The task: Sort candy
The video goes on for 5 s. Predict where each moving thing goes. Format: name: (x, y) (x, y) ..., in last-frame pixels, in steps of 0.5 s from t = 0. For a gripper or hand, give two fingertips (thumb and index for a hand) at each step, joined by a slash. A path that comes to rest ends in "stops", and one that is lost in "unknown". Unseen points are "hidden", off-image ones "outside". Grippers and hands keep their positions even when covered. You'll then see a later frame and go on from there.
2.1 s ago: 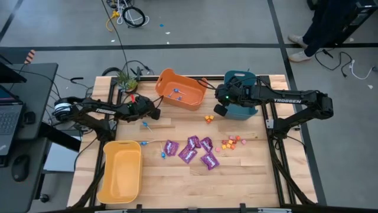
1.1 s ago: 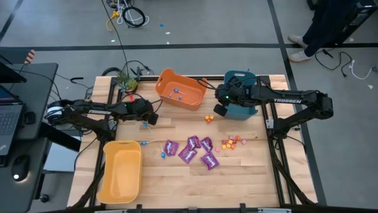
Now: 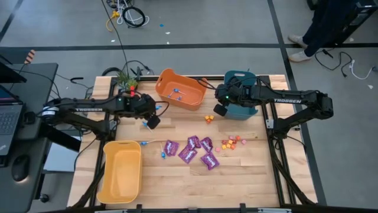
blue lollipop: (156, 109) (165, 105) (167, 94) (169, 83) (174, 84) (179, 88) (182, 87) (182, 86) (182, 86) (180, 84) (179, 83)
robot's left gripper: (153, 112)/(153, 112) (162, 108)/(162, 108) (165, 91)/(165, 91) (167, 84)/(167, 84) (167, 87)/(168, 87) (168, 87)/(169, 89) (170, 86)/(172, 87) (181, 86)/(182, 88) (179, 89)/(179, 92) (179, 91)/(179, 94) (179, 92)/(179, 95)
robot's right gripper: (218, 96)/(219, 93) (217, 96)/(219, 93) (217, 95)/(218, 92) (217, 95)/(218, 92) (217, 95)/(218, 92) (214, 97)/(216, 94) (200, 106)/(201, 103) (203, 107)/(203, 106) (205, 108)/(205, 108) (198, 108)/(198, 108) (201, 99)/(201, 99)

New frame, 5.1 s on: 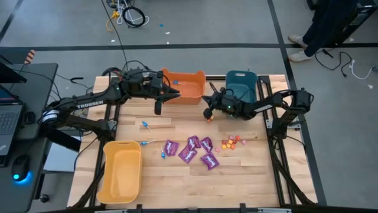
robot's left gripper: (179, 92)/(179, 95) (180, 99)/(179, 102) (171, 121)/(170, 124) (155, 134)/(155, 137) (151, 122)/(152, 124) (147, 124)/(149, 126) (147, 122)/(149, 124) (144, 125)/(147, 126) (144, 122)/(148, 123) (145, 122)/(149, 123) (144, 126)/(148, 126)
robot's right gripper: (202, 96)/(202, 96) (196, 106)/(196, 106) (194, 118)/(194, 118) stops

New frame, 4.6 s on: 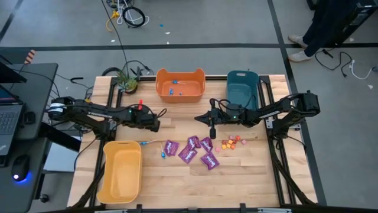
robot's left gripper: (146, 122)/(150, 123) (144, 125)/(149, 126) (146, 120)/(150, 122) (145, 126)/(149, 127) (145, 126)/(149, 127) (145, 126)/(149, 127) (145, 126)/(149, 128) (145, 129)/(148, 130) stops

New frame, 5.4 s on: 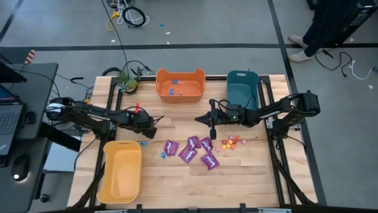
robot's left gripper: (143, 128)/(148, 130) (145, 128)/(146, 128) (150, 123)/(150, 123) (161, 106)/(161, 106) (172, 77)/(172, 77) (170, 81)/(170, 81) (168, 87)/(168, 87) (168, 86)/(168, 87) (168, 86)/(168, 87) (167, 86)/(169, 88) (170, 85)/(171, 88)
robot's right gripper: (195, 119)/(195, 119) (195, 119)/(195, 119) (195, 117)/(195, 117) (196, 110)/(196, 110) (197, 108)/(197, 108) stops

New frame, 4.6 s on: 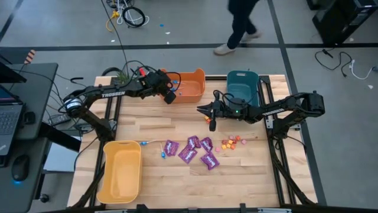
robot's left gripper: (167, 85)/(169, 87) (170, 84)/(172, 87) (161, 114)/(162, 117) (157, 138)/(158, 142) (150, 140)/(151, 143) (147, 137)/(149, 139) (152, 133)/(153, 135) (153, 139)/(154, 141) stops

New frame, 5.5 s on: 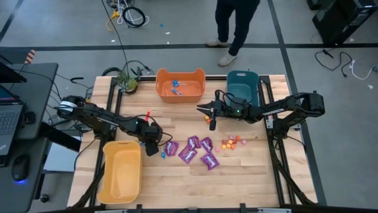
blue lollipop: (147, 143) (147, 143) (147, 142) (147, 142) (147, 142) hidden hidden hidden hidden hidden (174, 85)
human hand: outside outside outside outside outside outside (247, 15)/(245, 21) (275, 16)/(275, 25) (292, 23)/(297, 36) outside outside
robot's left gripper: (153, 139)/(154, 144) (153, 141)/(153, 141) (153, 141)/(153, 141) (153, 140)/(153, 140) (154, 139)/(154, 139) (159, 133)/(159, 133) (173, 112)/(173, 112) (172, 75)/(172, 75) (175, 77)/(175, 77) (175, 80)/(175, 81) (174, 81)/(176, 83)
robot's right gripper: (197, 108)/(197, 106) (197, 122)/(197, 120) (199, 117)/(199, 117) (200, 120)/(200, 120) (200, 120)/(200, 120) (199, 116)/(199, 116) (198, 112)/(198, 112) (198, 110)/(198, 110) (198, 109)/(198, 109) (198, 107)/(198, 107) (198, 105)/(198, 104)

